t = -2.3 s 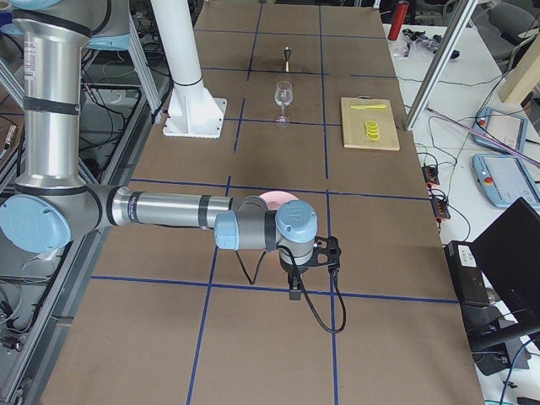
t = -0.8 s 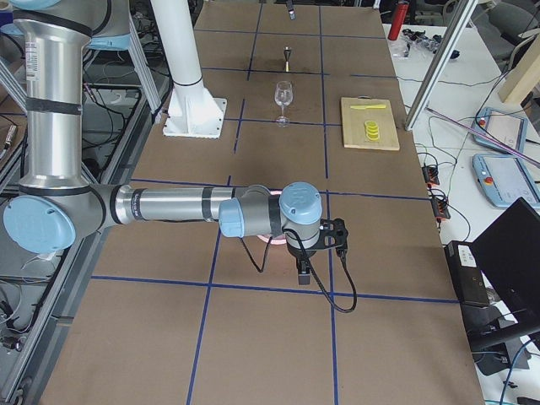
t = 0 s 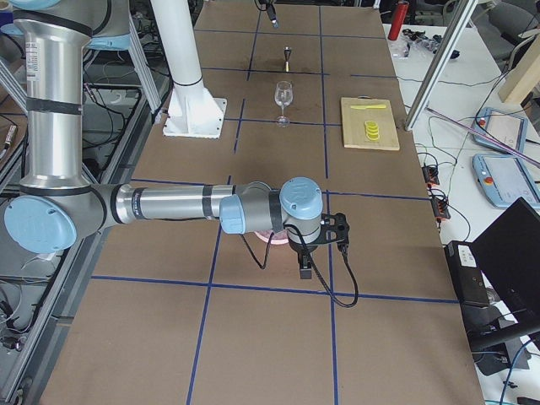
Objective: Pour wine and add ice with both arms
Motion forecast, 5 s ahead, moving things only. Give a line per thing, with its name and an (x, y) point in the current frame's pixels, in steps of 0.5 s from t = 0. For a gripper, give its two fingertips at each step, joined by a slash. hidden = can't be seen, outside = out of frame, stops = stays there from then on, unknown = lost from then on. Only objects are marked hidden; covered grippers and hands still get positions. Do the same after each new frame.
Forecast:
robot's left gripper: (275, 25)/(275, 29) (265, 38)/(267, 44) (267, 43)/(269, 50) (272, 51)/(274, 58) (275, 52)/(277, 60) (278, 55)/(280, 64) (286, 53)/(289, 62) (289, 58)/(292, 65) stops
robot's right gripper: (304, 241)/(306, 271) (305, 237)/(306, 267) (306, 234)/(306, 264) (308, 224)/(308, 253) (305, 202)/(302, 229) (295, 188)/(291, 214) (288, 186)/(284, 211) stops

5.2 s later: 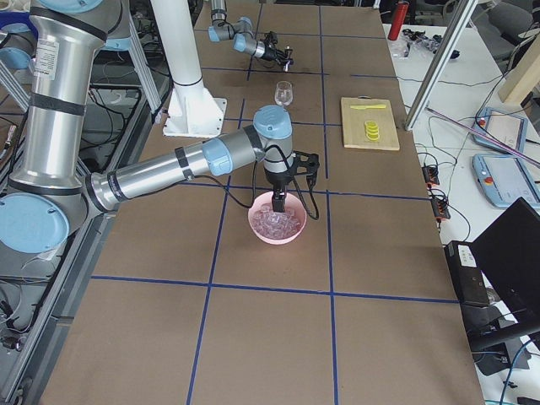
steel jigger: (287, 59) (289, 56) (292, 53) (299, 53) (301, 54) (300, 57) (297, 60) (294, 63) (291, 66) (285, 68) (284, 67)
robot's left gripper: (291, 61)/(292, 63) (292, 58)/(293, 60) (297, 55)/(298, 57) (305, 54)/(305, 56) (309, 55)/(309, 57) (307, 61)/(307, 63) (304, 66)/(303, 68) (303, 67)/(302, 70) (298, 71)/(297, 74) (293, 74)/(291, 77) (293, 72)/(291, 76)
robot's right gripper: (285, 185)/(281, 210) (284, 185)/(280, 210) (282, 181)/(278, 206) (281, 179)/(278, 204) (282, 179)/(279, 204) (282, 179)/(279, 204) (282, 178)/(279, 203) stops

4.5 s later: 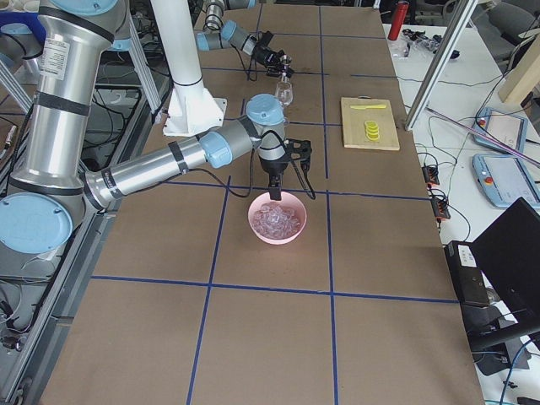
robot's left gripper: (293, 74)/(291, 77) (293, 72)/(291, 76) (295, 69)/(293, 74) (298, 66)/(296, 71) (299, 64)/(297, 69) (300, 62)/(298, 66) (302, 60)/(300, 64) (302, 60)/(300, 64) (301, 60)/(299, 64) (297, 63)/(295, 67) (296, 64)/(294, 68)

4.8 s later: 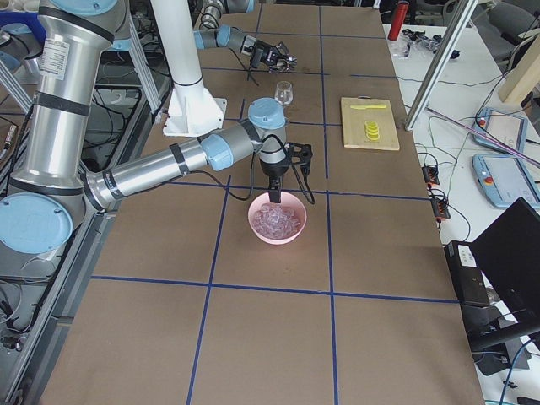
steel jigger: (287, 63) (291, 60) (296, 57) (298, 53) (299, 48) (300, 43) stops
robot's left gripper: (296, 64)/(294, 68) (297, 61)/(295, 65) (301, 57)/(299, 62) (307, 52)/(306, 56) (308, 47)/(306, 50) stops
robot's right gripper: (280, 178)/(278, 201) (281, 177)/(279, 200) (283, 176)/(281, 200) (283, 179)/(282, 201) (283, 182)/(284, 204) (281, 192)/(281, 213) (278, 201)/(276, 222) (274, 205)/(272, 226) (274, 209)/(272, 226) (274, 210)/(273, 225) (275, 214)/(274, 222)

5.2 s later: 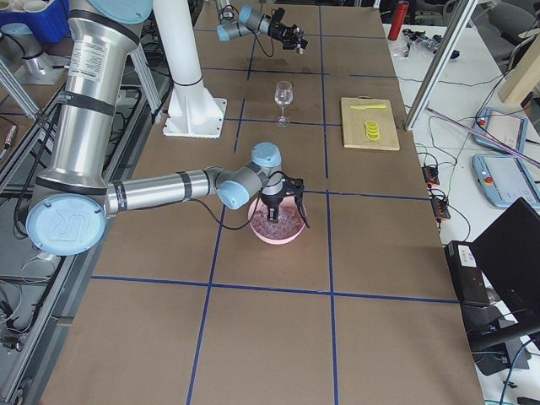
steel jigger: (300, 40) (299, 41) (298, 42) (295, 45) (289, 50) (286, 53) (285, 55) (285, 57) stops
clear ice cube: (273, 221) (276, 211) (279, 201) (284, 188) (290, 173) (293, 162) (294, 157) stops
robot's left gripper: (306, 44)/(305, 47) (306, 47)/(305, 50) (306, 48)/(304, 51) (302, 46)/(301, 48) (296, 52)/(295, 54) (291, 56)/(290, 58) (290, 58)/(289, 60) (290, 61)/(289, 63) (290, 61)/(289, 64) (290, 59)/(289, 63) (289, 56)/(285, 65)
robot's right gripper: (276, 214)/(275, 221) (280, 208)/(279, 215) (283, 196)/(283, 203) (286, 182)/(286, 190) (293, 165)/(294, 172) (296, 152)/(296, 160) (296, 146)/(297, 154) stops

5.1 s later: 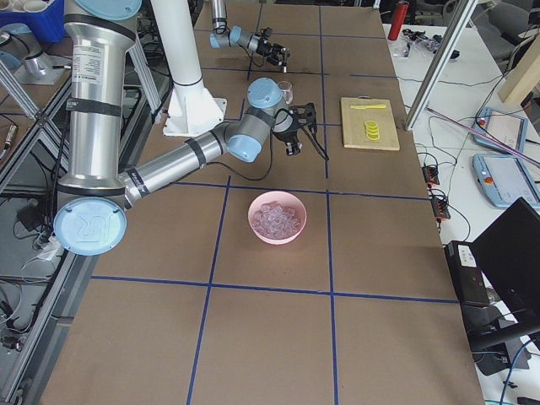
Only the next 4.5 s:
clear ice cube: (294, 154) (293, 154) (292, 151) (292, 148) (291, 139) (292, 121) (293, 107) (294, 98) (291, 91) (288, 84)
robot's left gripper: (289, 56)/(285, 65) (286, 57)/(282, 66) (284, 55)/(279, 63) (279, 49)/(272, 57) (273, 51)/(265, 59) (265, 50)/(257, 57) (257, 49)/(249, 55) (254, 47)/(247, 54) (251, 45)/(244, 50) (249, 41)/(242, 46)
robot's right gripper: (296, 143)/(297, 151) (296, 144)/(297, 152) (295, 144)/(296, 152) (294, 142)/(295, 150) (293, 123)/(294, 131) (293, 105)/(293, 113) (295, 93)/(296, 101) (298, 83)/(299, 91) (299, 71)/(299, 78) (291, 71)/(291, 79)

